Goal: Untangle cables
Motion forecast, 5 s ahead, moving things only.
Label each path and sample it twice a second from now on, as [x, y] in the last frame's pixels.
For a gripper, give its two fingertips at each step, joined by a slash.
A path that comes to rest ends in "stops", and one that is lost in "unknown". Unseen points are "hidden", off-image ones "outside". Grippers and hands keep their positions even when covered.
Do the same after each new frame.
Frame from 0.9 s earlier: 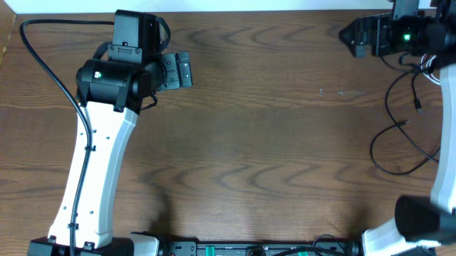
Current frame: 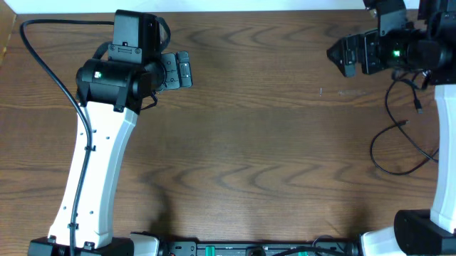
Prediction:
robot's left gripper: [144, 73]/[185, 68] [145, 73]/[185, 68] [144, 74]/[185, 68] [144, 74]/[185, 68] [144, 74]/[185, 68] [144, 73]/[184, 68] [136, 74]/[177, 70] [100, 74]/[141, 63] [93, 131]/[130, 119] [102, 148]/[138, 137] [107, 153]/[142, 142]
robot's right gripper: [328, 50]/[367, 38] [333, 71]/[377, 53] [345, 125]/[391, 117] [337, 146]/[378, 139] stops

